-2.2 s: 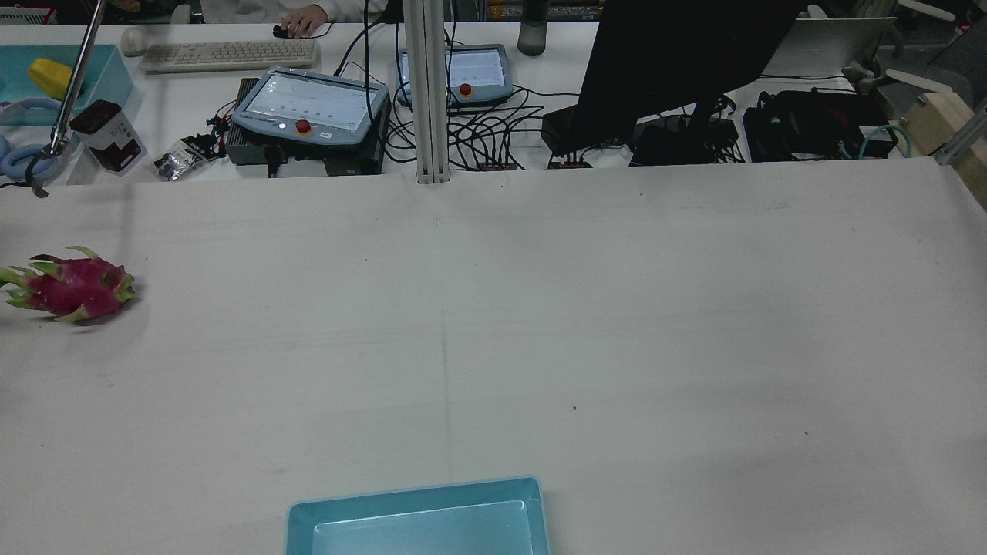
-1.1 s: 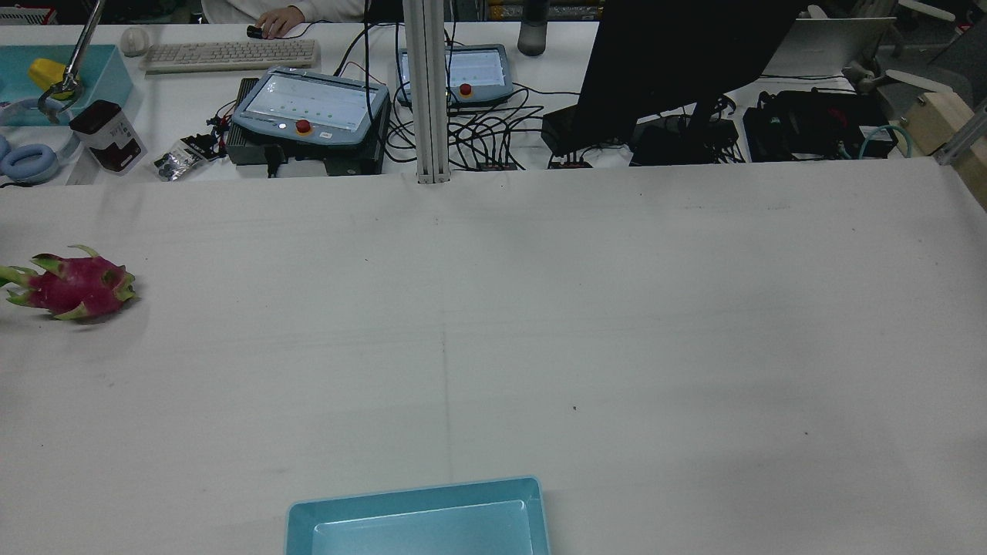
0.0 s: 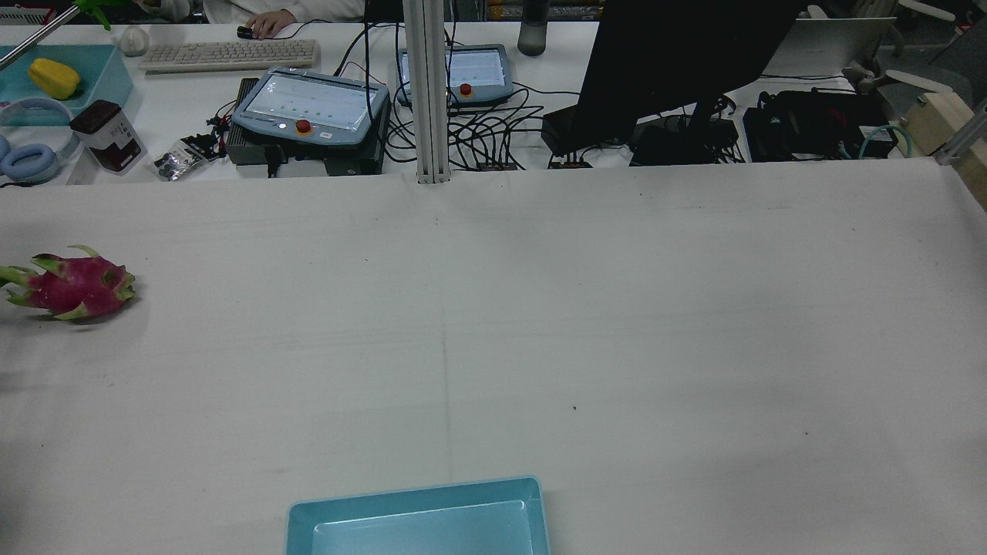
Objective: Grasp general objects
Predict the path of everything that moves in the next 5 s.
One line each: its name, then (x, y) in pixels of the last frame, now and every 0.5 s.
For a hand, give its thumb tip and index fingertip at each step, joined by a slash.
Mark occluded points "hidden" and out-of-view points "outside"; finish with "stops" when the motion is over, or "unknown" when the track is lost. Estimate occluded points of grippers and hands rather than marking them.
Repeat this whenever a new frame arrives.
robot hand: outside outside (75, 281)/(79, 121) (119, 303)/(131, 153) (119, 313)/(126, 170) (119, 322)/(120, 185) (124, 326)/(109, 184) (128, 329)/(97, 184) (133, 333)/(86, 183) (117, 323)/(71, 180) (113, 322)/(79, 188)
human hand on the left: outside (159, 34)/(135, 40) (168, 42)/(141, 56) (174, 36)/(146, 49) (195, 25)/(181, 36) (216, 14)/(216, 25) stops

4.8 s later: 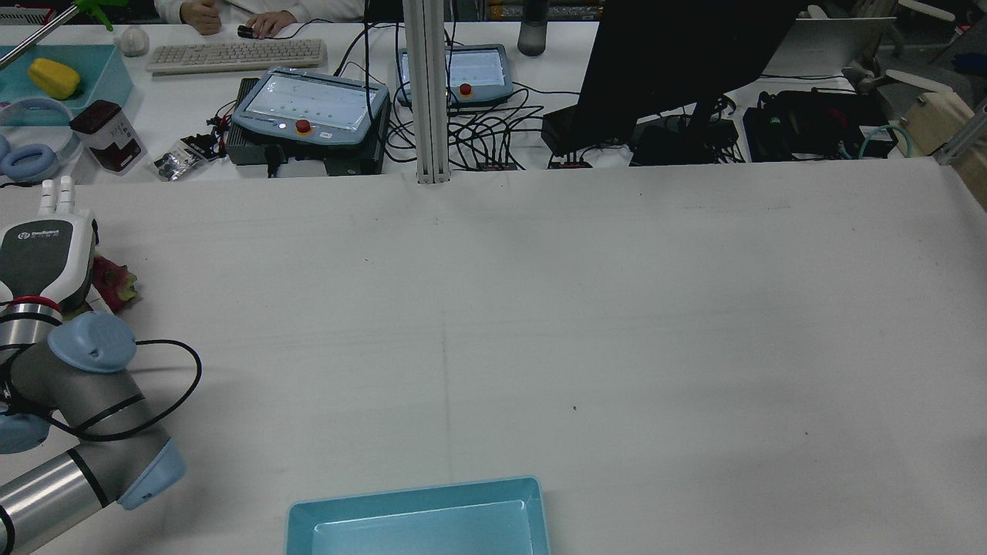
pink dragon fruit: (74, 287) (74, 287) (78, 284) (80, 283) (83, 281) (88, 277) (96, 242) (105, 186) (148, 166) (220, 157) (296, 199)
robot hand: (114, 321)/(68, 179) (111, 325)/(97, 204) (103, 328)/(98, 206) (100, 328)/(97, 213) (99, 327)/(93, 230) (114, 329)/(96, 235) (129, 302)/(101, 201) (140, 254)/(106, 141) (172, 237)/(150, 121) (224, 231)/(227, 115) (277, 274)/(316, 159)

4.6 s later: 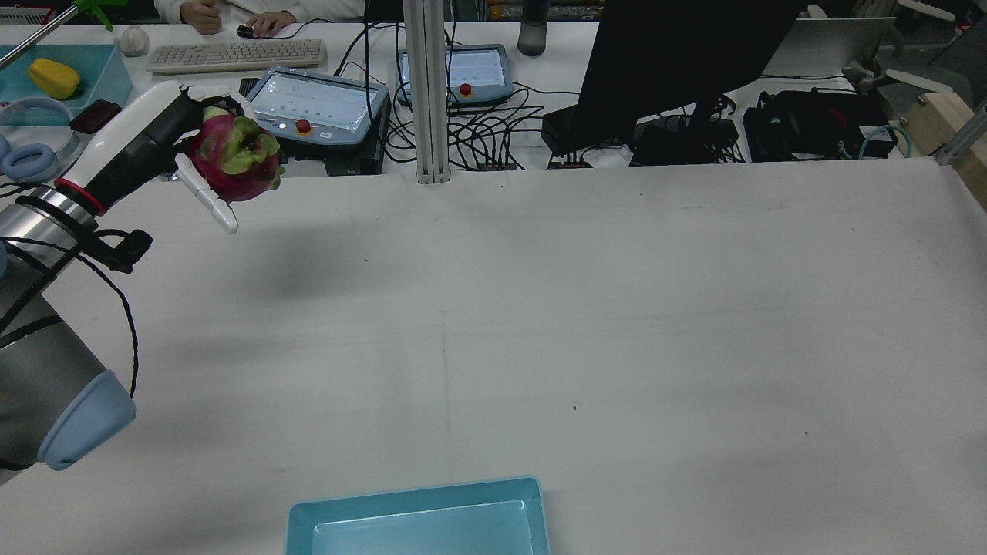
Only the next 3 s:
pink dragon fruit: (233, 156) (310, 208) (391, 272) (479, 414) (508, 489) hidden hidden
robot hand: (233, 230)/(241, 114) (286, 283)/(332, 169) (344, 350)/(428, 237) (419, 495)/(523, 386) (444, 553)/(570, 441) (441, 553)/(586, 422) (433, 553)/(582, 410)

